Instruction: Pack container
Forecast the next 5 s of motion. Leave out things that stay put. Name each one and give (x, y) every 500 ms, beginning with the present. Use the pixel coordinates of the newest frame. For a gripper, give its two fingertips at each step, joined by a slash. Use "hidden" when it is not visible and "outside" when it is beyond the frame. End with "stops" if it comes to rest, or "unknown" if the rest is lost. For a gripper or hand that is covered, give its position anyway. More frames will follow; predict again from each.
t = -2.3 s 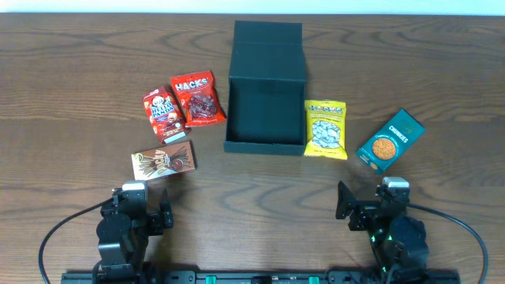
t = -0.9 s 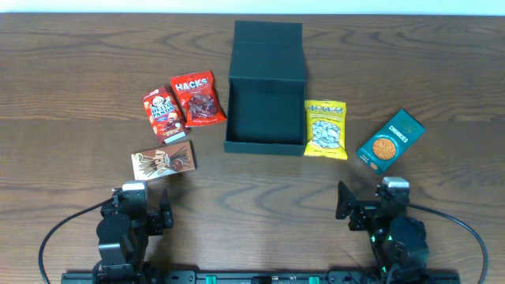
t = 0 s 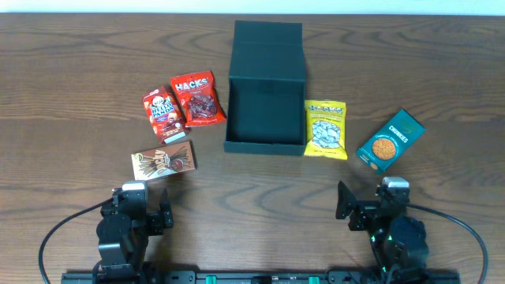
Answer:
robot's left gripper: (126, 193)/(165, 192) (126, 194)/(165, 191) (132, 201)/(158, 182) (156, 181)/(180, 173) (148, 177)/(180, 172) (158, 173)/(190, 168) (149, 153)/(183, 149) stops
robot's right gripper: (341, 183)/(379, 184) (341, 183)/(379, 184) (341, 183)/(379, 184) (341, 183)/(379, 184) (341, 183)/(379, 184) (335, 176)/(360, 181) (383, 144)/(400, 164) (386, 109)/(415, 139) (374, 111)/(398, 140) (374, 131)/(397, 160) (379, 135)/(404, 163)

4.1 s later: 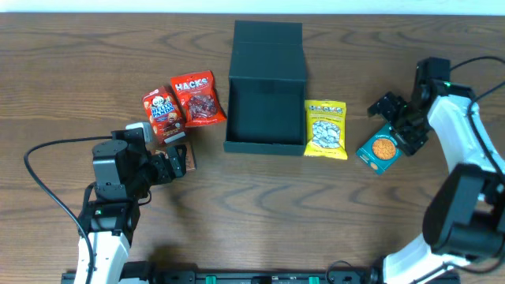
teal Chunkies cookie box: (391, 140) (391, 141) (392, 142) (391, 143) (390, 143) (380, 102) (314, 93) (248, 98) (251, 107) (250, 112) (249, 115)
robot's left gripper: (151, 152)/(184, 147) (151, 152)/(184, 147) (151, 152)/(184, 147) (151, 152)/(184, 147) (151, 152)/(184, 147) (150, 152)/(183, 147) (125, 162)/(158, 148) (116, 162)/(150, 148) stops
robot's right gripper: (372, 117)/(396, 146) (375, 136)/(399, 166) (379, 134)/(405, 161) (376, 134)/(403, 156) (376, 137)/(399, 155) (374, 96)/(398, 113) (279, 79)/(307, 85) (237, 106)/(262, 107) (238, 112)/(265, 112) (231, 114)/(268, 116) (278, 109)/(278, 109)

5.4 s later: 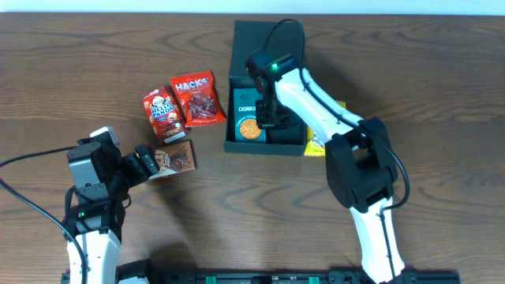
red Hello Panda box: (164, 114) (164, 114) (164, 114) (164, 114) (164, 114) (164, 115) (163, 115) (163, 116) (169, 104) (175, 92) (199, 88)
robot's left gripper: (117, 162)/(150, 148) (117, 162)/(150, 148) (128, 136)/(164, 130) (154, 108)/(186, 99) (150, 128)/(180, 113) (150, 125)/(181, 112) (149, 127)/(181, 116) (149, 130)/(179, 119) (150, 129)/(178, 119) (148, 113)/(177, 105) (192, 87)/(224, 87)
robot's right gripper: (276, 129)/(276, 129) (264, 134)/(264, 134) (320, 47)/(362, 49) (402, 45)/(452, 58) (402, 43)/(453, 57) (402, 43)/(453, 57) (402, 41)/(454, 55) (404, 41)/(456, 55) (406, 40)/(458, 55) (406, 40)/(458, 54) (440, 42)/(492, 62)

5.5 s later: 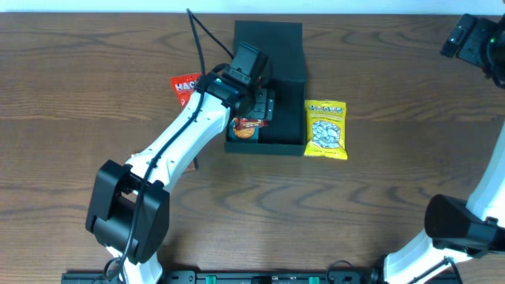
red Hello Panda box: (249, 98) (249, 100) (249, 100) (249, 100) (251, 110) (251, 110) (248, 109) stops
robot's left gripper: (236, 103)/(268, 106) (258, 84)/(264, 84) (246, 43)/(246, 43) (250, 59)/(251, 59) (249, 66)/(249, 66) (155, 34)/(155, 33) (84, 69)/(84, 69) (88, 74)/(89, 74) (137, 154)/(138, 153) (166, 179)/(166, 178) (167, 183)/(155, 149)
robot's right gripper: (453, 43)/(503, 66) (475, 54)/(477, 55) (475, 54)/(477, 54) (474, 53)/(478, 55) (423, 76)/(424, 76) (315, 101)/(315, 101) (267, 126)/(267, 126) (270, 128)/(270, 128) (332, 32)/(332, 32) (385, 32)/(385, 32) (392, 31)/(393, 31)

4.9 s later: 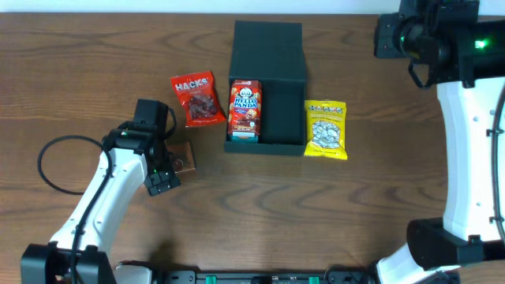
brown Pocky box: (163, 162) (163, 162) (163, 165) (166, 151) (196, 115) (252, 88) (280, 95) (280, 110) (278, 119) stops
robot's left gripper: (166, 183)/(154, 149) (169, 177)/(163, 144) (171, 181)/(169, 150) (167, 172)/(174, 147) (181, 112)/(203, 99) (246, 88)/(271, 86) (267, 98)/(290, 99) (270, 115)/(291, 114) (266, 112)/(303, 110) (263, 55)/(264, 55) (150, 34)/(150, 33)
robot's right gripper: (390, 31)/(390, 31) (392, 31)/(394, 31) (392, 31)/(394, 31) (391, 31)/(395, 31) (390, 31)/(395, 31) (444, 34)/(450, 35) (447, 35)/(454, 36) (447, 35)/(454, 36) (446, 36)/(452, 37) (402, 58)/(402, 58) (286, 109)/(286, 109)

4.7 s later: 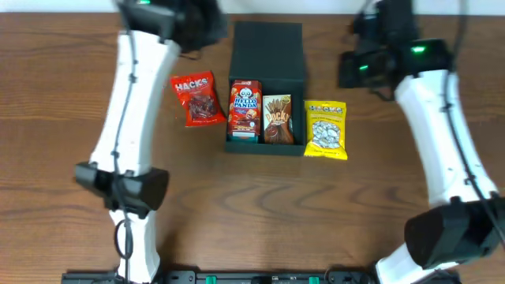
robot's left gripper: (206, 34)/(207, 33) (150, 34)/(151, 34) (150, 31)/(150, 31) (147, 31)/(148, 31) (152, 40)/(152, 39) stops
robot's right gripper: (340, 74)/(340, 74) (278, 123)/(278, 123) (283, 127)/(283, 127) (287, 99)/(287, 99) (346, 109)/(364, 111) (321, 130)/(340, 130) (329, 131)/(329, 131) (347, 111)/(366, 115) (334, 109)/(349, 114) (334, 109)/(342, 112) (339, 114)/(339, 114)

